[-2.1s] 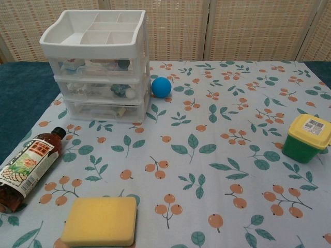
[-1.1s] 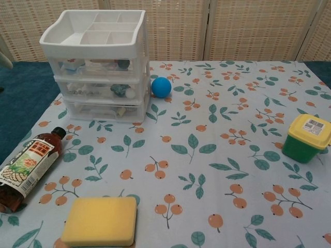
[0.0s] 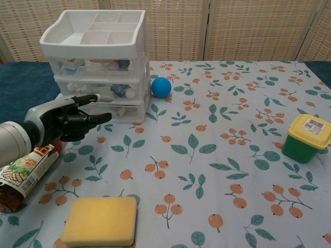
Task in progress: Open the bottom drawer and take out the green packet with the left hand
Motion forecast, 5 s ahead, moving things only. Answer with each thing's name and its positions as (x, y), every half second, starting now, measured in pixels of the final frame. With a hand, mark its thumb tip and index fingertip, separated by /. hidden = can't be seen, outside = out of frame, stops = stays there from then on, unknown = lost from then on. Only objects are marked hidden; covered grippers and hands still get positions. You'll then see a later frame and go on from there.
left robot hand: (110, 116)/(112, 100) (109, 108)/(107, 101) (109, 101)/(105, 103) (109, 95)/(105, 101) (111, 90)/(109, 98) (113, 88)/(112, 96) (111, 89)/(112, 96) (108, 92)/(112, 98) (105, 98)/(109, 103) (98, 103)/(101, 103) (87, 107)/(91, 95)

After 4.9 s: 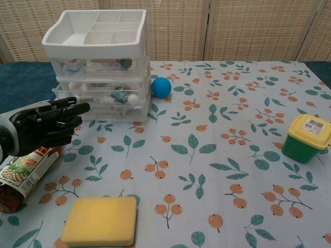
green packet: (121, 96) (121, 96) (121, 96) (121, 96) (120, 100) (115, 111) (114, 116) stops
clear plastic drawer: (101, 91) (101, 91) (101, 91) (100, 92) (98, 96) (94, 104) (92, 108) stops
left robot hand: (88, 107)/(92, 99) (81, 106)/(87, 81) (82, 112)/(89, 82) (82, 117)/(90, 88) (81, 123)/(88, 100) (74, 129)/(82, 112) (71, 132)/(82, 114) (66, 117)/(82, 96) (73, 76)/(95, 55) (93, 96)/(117, 79) (99, 104)/(124, 91)

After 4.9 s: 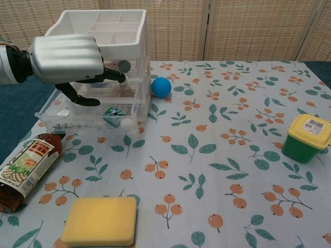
green packet: (114, 117) (114, 117) (114, 117) (114, 117) (115, 117) (116, 118) (116, 117) (114, 109) (105, 98) (78, 83) (37, 87)
left robot hand: (99, 103)/(124, 89) (100, 109)/(124, 97) (101, 114)/(125, 103) (104, 117)/(126, 107) (106, 118)/(127, 109) (109, 119)/(125, 110) (109, 119)/(124, 110) (108, 114)/(120, 102) (99, 103)/(110, 91) (72, 90)/(82, 75) (33, 95)/(40, 80)

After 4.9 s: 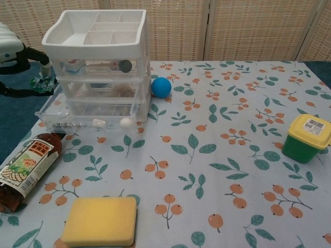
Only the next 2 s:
green packet: (43, 85) (9, 96) (18, 114) (33, 131) (35, 131)
left robot hand: (39, 92)/(47, 78) (6, 104)/(11, 90) (15, 120)/(21, 107) (26, 125)/(44, 103) (0, 85)/(13, 61)

